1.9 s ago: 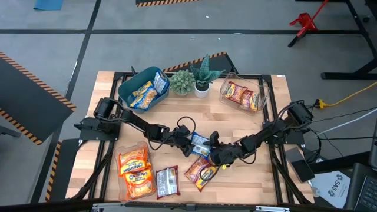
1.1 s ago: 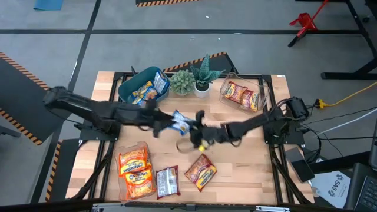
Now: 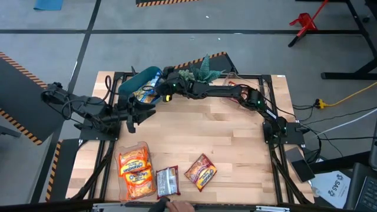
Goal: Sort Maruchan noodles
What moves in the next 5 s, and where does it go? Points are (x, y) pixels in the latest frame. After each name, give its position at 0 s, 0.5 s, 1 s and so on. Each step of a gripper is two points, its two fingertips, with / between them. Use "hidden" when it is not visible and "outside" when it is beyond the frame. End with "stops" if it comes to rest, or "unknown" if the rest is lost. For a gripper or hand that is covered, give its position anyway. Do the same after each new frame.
robot's left gripper: (156, 106)/(156, 111) (155, 105)/(156, 111) (155, 106)/(156, 111) (154, 105)/(156, 110) (156, 112)/(157, 116) (172, 141)/(173, 147) (189, 164)/(190, 169) (193, 170)/(194, 176) (191, 167)/(193, 173) (191, 164)/(192, 170) (187, 164)/(189, 170)
robot's right gripper: (157, 84)/(157, 76) (159, 86)/(159, 75) (158, 95)/(158, 88) (154, 96)/(155, 90) (171, 97)/(170, 91) (216, 124)/(214, 118) (234, 162)/(232, 155) (227, 178)/(225, 171) (225, 174)/(223, 168) (219, 178)/(215, 168) (218, 178)/(215, 167)

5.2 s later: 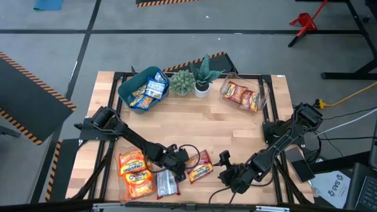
red and yellow noodle packet: (199, 167) (200, 164) (199, 160) (198, 156) (204, 140) (224, 104) (239, 84) (235, 88) (234, 90) stops
robot's left gripper: (185, 162)/(187, 168) (185, 160)/(187, 165) (185, 160)/(187, 165) (187, 162)/(189, 167) (181, 143)/(183, 148) (174, 133)/(176, 138) (173, 132)/(176, 138) (173, 132)/(175, 138) (173, 147)/(174, 153) (171, 178)/(172, 183) (170, 177)/(172, 180)
robot's right gripper: (218, 177)/(214, 166) (210, 177)/(205, 167) (206, 168)/(201, 159) (202, 161)/(201, 157) (205, 148)/(205, 145) (229, 106)/(231, 103) (240, 88)/(243, 85) (235, 89)/(238, 86) (232, 94)/(237, 87) (229, 106)/(232, 100) (227, 111)/(230, 104)

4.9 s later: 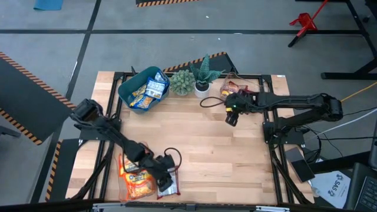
red noodle packet with white label: (167, 182) (167, 179) (170, 169) (174, 158) (176, 152) stops
robot's left gripper: (171, 179)/(173, 183) (167, 171)/(169, 173) (178, 149)/(180, 151) (188, 139)/(190, 141) (175, 149)/(177, 152) (168, 152)/(169, 155) (168, 152)/(169, 155) (169, 150)/(171, 153) (165, 151)/(166, 154) stops
robot's right gripper: (227, 111)/(230, 104) (227, 111)/(230, 104) (225, 110)/(228, 104) (221, 113)/(224, 106) (212, 128)/(213, 121) (212, 135)/(213, 127) (212, 142)/(212, 134) (205, 144)/(206, 136) (204, 144)/(205, 136) (206, 150)/(204, 142) (197, 153)/(195, 139)

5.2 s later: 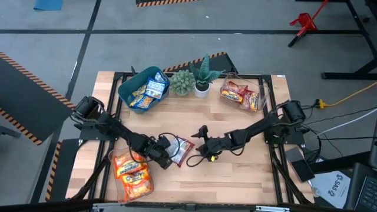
red noodle packet with white label: (178, 151) (178, 151) (178, 148) (185, 140) (218, 106) (240, 95) (254, 91) (253, 97) stops
robot's left gripper: (164, 152)/(166, 154) (165, 152)/(167, 154) (170, 155)/(171, 157) (172, 146)/(174, 148) (168, 138)/(170, 141) (168, 139)/(169, 142) (167, 140)/(168, 143) (167, 140)/(168, 142) (165, 139)/(165, 142) (143, 123)/(141, 127) (137, 125)/(135, 129)
robot's right gripper: (196, 149)/(192, 137) (187, 153)/(181, 144) (183, 150)/(180, 144) (187, 144)/(186, 141) (220, 110)/(222, 107) (249, 91)/(252, 88) (257, 95)/(260, 92) (251, 101)/(257, 96) (242, 100)/(250, 94) (247, 88)/(252, 80) (238, 102)/(240, 96)

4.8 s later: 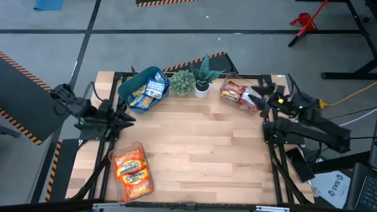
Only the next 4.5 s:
robot's left gripper: (136, 121)/(134, 124) (143, 132)/(141, 135) (144, 134)/(142, 138) stops
robot's right gripper: (248, 94)/(251, 87) (233, 109)/(235, 104) (232, 115)/(234, 108) stops

